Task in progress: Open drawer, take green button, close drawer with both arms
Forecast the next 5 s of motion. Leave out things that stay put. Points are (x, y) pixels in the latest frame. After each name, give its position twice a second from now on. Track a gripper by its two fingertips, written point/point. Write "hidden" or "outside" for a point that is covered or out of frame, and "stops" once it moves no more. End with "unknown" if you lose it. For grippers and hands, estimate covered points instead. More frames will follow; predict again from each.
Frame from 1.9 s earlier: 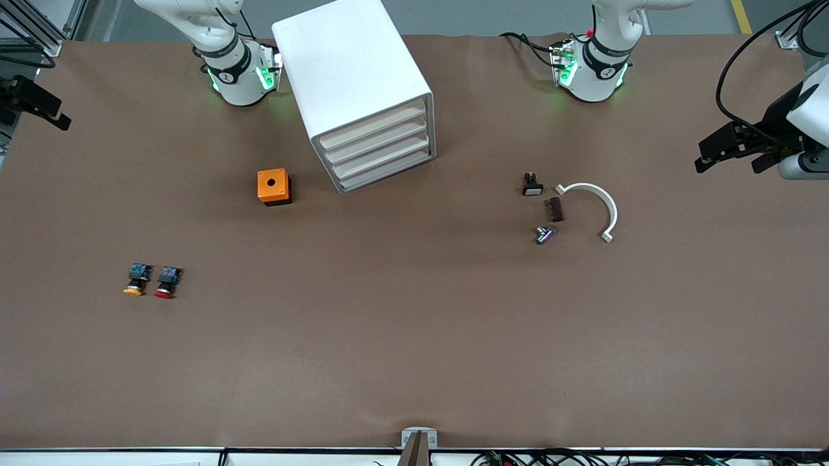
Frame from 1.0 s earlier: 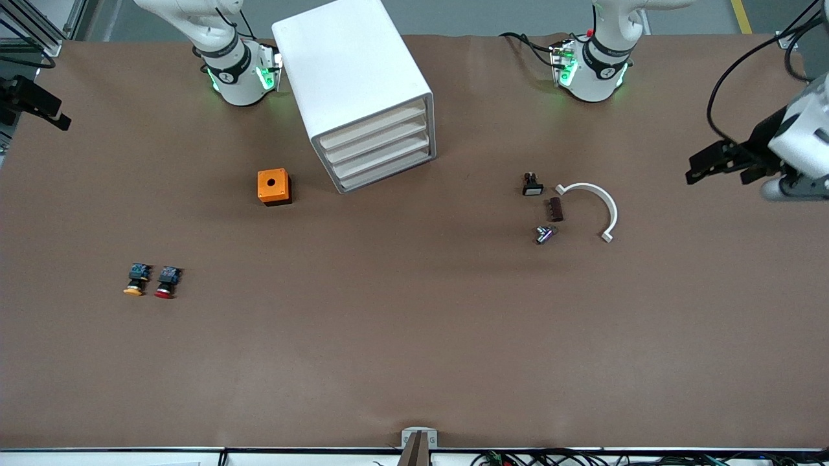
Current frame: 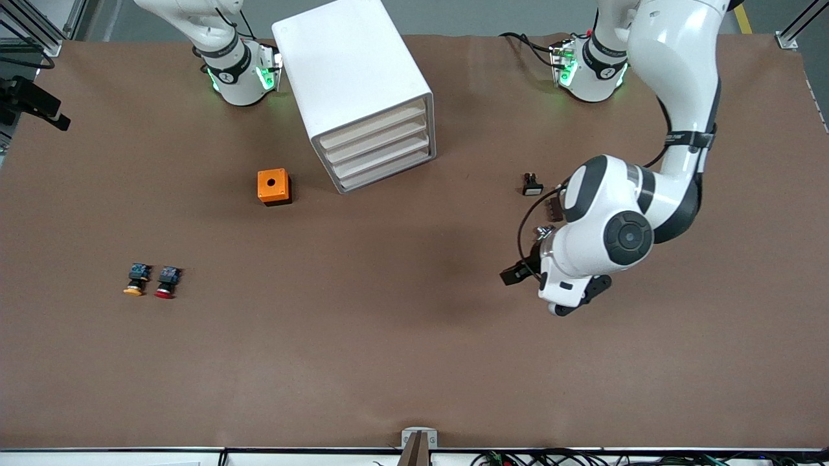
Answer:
white drawer: (377, 148) (377, 148) (377, 148) (377, 148) (377, 148) (377, 148) (377, 148) (377, 148) (378, 150) (380, 155) (385, 165)
robot's left gripper: (507, 273)/(539, 254) (446, 251)/(466, 219) (426, 217)/(435, 182) (423, 197)/(425, 167) (419, 180)/(420, 154) (415, 168)/(416, 151) (408, 157)/(409, 141) (407, 141)/(407, 133) (407, 137)/(407, 135) (412, 146)/(412, 144) (421, 164)/(421, 162)

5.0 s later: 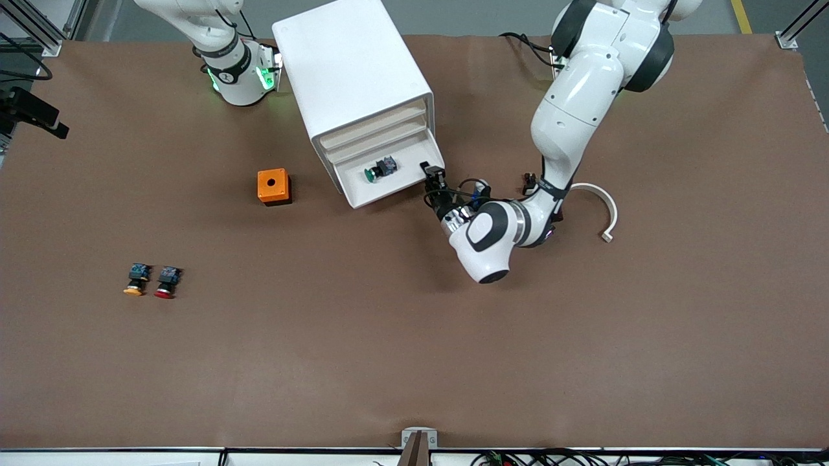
robot's left gripper: (422, 166)/(422, 163) (425, 173)/(425, 167) (433, 200)/(437, 176) (449, 223)/(467, 192) (458, 249)/(484, 224) (457, 274)/(486, 251) (455, 281)/(487, 261) stops
robot's right gripper: (14, 130)/(66, 134) (36, 172)/(82, 178) (63, 189)/(107, 202) (184, 185)/(216, 213) (309, 186)/(331, 219) (349, 185)/(368, 216) (361, 175)/(380, 204) (375, 171)/(395, 198) (378, 168)/(397, 195) stops

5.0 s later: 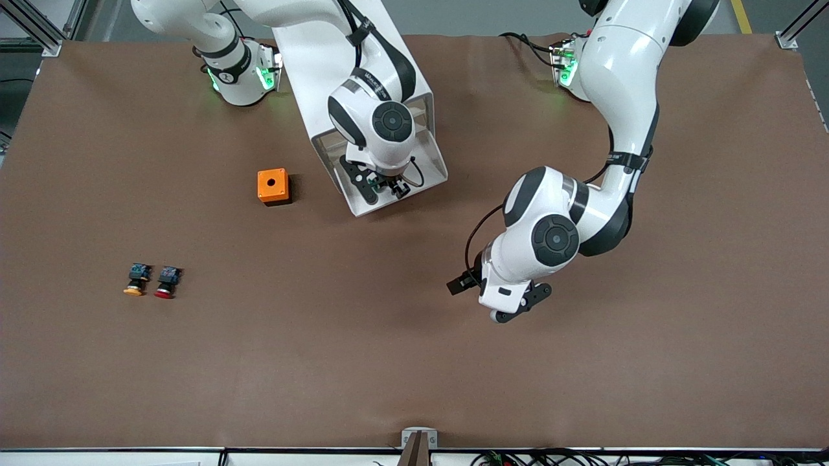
green push button: (383, 177) (386, 176) (373, 185) (337, 210) (262, 257) (209, 278) (200, 281) stops
robot's left gripper: (455, 285)/(487, 266) (455, 285)/(487, 266) (455, 285)/(487, 267) (455, 287)/(487, 268) (453, 288)/(486, 269) (444, 285)/(477, 268) (433, 282)/(466, 266) (418, 270)/(451, 256) (404, 253)/(438, 242) (395, 233)/(428, 223) (391, 227)/(422, 215)
robot's right gripper: (379, 170)/(394, 191) (386, 169)/(397, 184) (387, 175)/(396, 187) (351, 191)/(363, 204) (263, 239)/(279, 246) (199, 274)/(216, 276) (195, 278)/(211, 279) (200, 275)/(216, 277) (200, 270)/(216, 272) (197, 269)/(212, 270) (190, 272)/(205, 274)

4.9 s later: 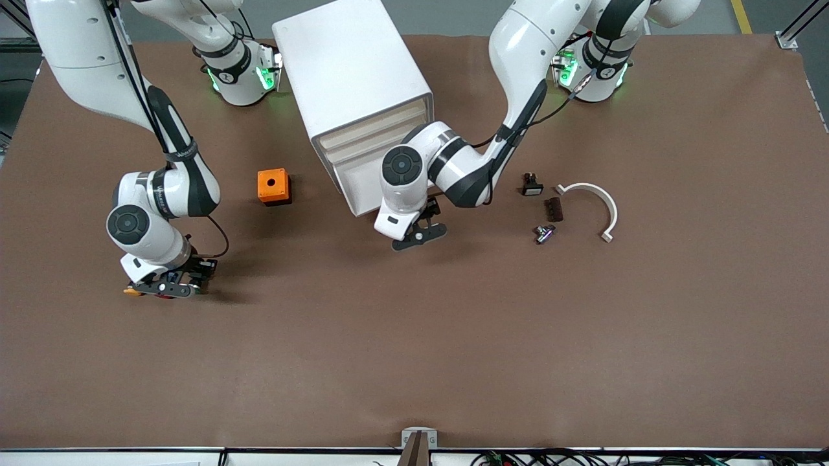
white drawer: (390, 173) (390, 173) (384, 162) (379, 152) stops
robot's left gripper: (392, 229)/(424, 218) (382, 216)/(414, 205) (370, 200)/(401, 188) (360, 185)/(390, 171) (354, 178)/(383, 162) (358, 193)/(387, 176) (413, 251)/(444, 232) (510, 245)/(550, 231) (622, 213)/(666, 209) (641, 189)/(687, 187) (685, 172)/(737, 171)
robot's right gripper: (191, 270)/(206, 272) (189, 273)/(204, 275) (181, 272)/(212, 277) (155, 252)/(193, 259) (103, 203)/(151, 209) (36, 180)/(88, 183) (11, 173)/(66, 178) (9, 146)/(66, 154) outside/(56, 146) (2, 133)/(58, 135) (15, 123)/(70, 124)

